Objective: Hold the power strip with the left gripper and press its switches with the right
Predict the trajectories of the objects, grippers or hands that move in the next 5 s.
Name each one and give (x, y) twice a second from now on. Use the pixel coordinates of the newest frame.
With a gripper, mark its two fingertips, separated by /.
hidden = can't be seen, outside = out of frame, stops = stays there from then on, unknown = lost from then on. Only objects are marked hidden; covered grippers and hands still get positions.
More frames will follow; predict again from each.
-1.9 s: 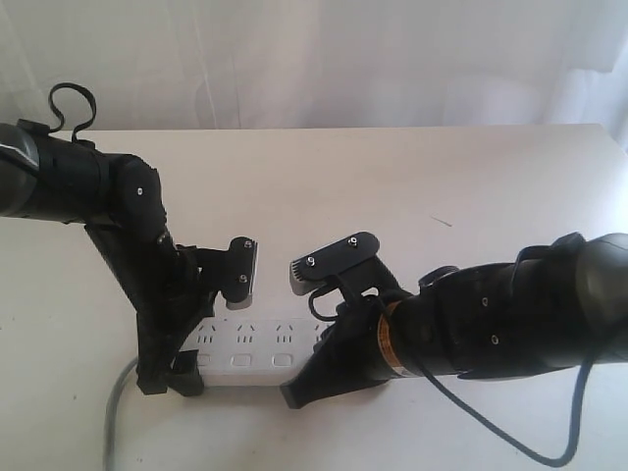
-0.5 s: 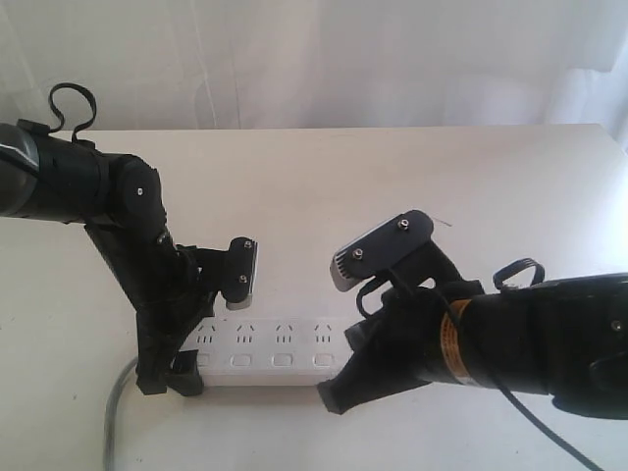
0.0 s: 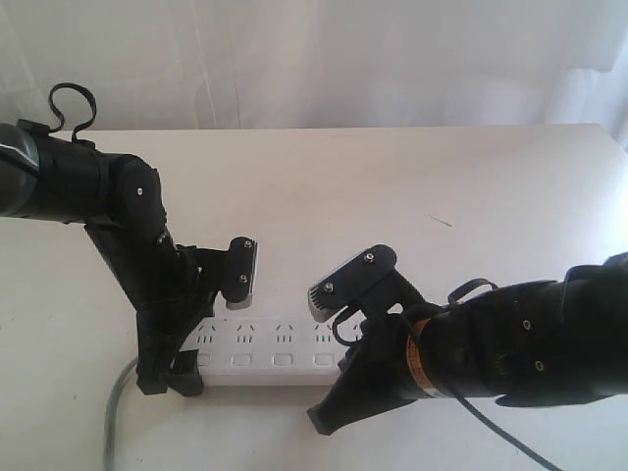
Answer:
robot's left gripper: (229, 265)/(228, 328) (229, 265)/(228, 328) (228, 265)/(227, 329) (228, 265)/(227, 329) (228, 265)/(227, 329) (227, 260)/(227, 324) (215, 257)/(219, 337) (253, 137)/(278, 235) (203, 120)/(250, 220) (203, 94)/(257, 194) (236, 137)/(239, 142)
robot's right gripper: (343, 368)/(343, 368) (352, 339)/(352, 339) (360, 353)/(360, 353) (365, 362)/(365, 362) (354, 371)/(354, 371) (352, 349)/(352, 349) (348, 303)/(348, 302) (397, 227)/(397, 227) (505, 86)/(505, 86) (579, 65)/(579, 65) (589, 65)/(589, 65)

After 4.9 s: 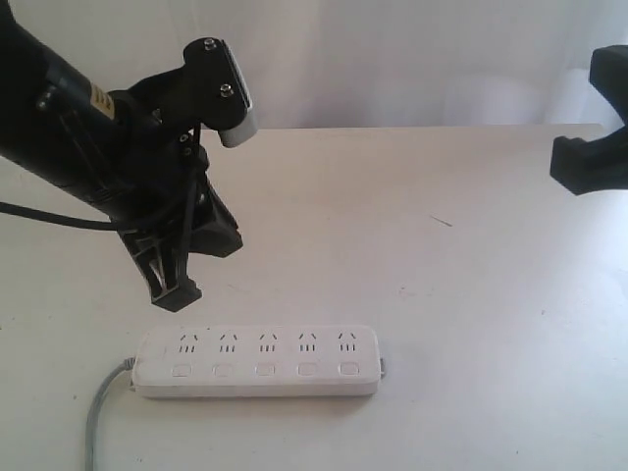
robot's left gripper: (232, 130)/(243, 151) (251, 106)/(254, 110) (209, 80)/(214, 85) (199, 139)/(204, 144) (207, 156)/(211, 162) (211, 170)/(215, 175) (215, 182)/(219, 188) (206, 167)/(210, 172) (94, 182)/(99, 184) outside outside
robot's right gripper: (589, 65)/(589, 65) (590, 65)/(591, 65) outside outside outside outside outside stops

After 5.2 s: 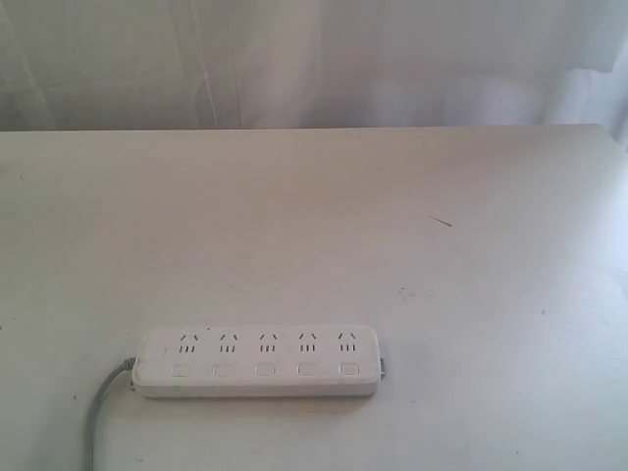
robot's right gripper: outside outside outside outside outside (614, 371)/(614, 371) (597, 395)/(598, 395) outside outside outside outside

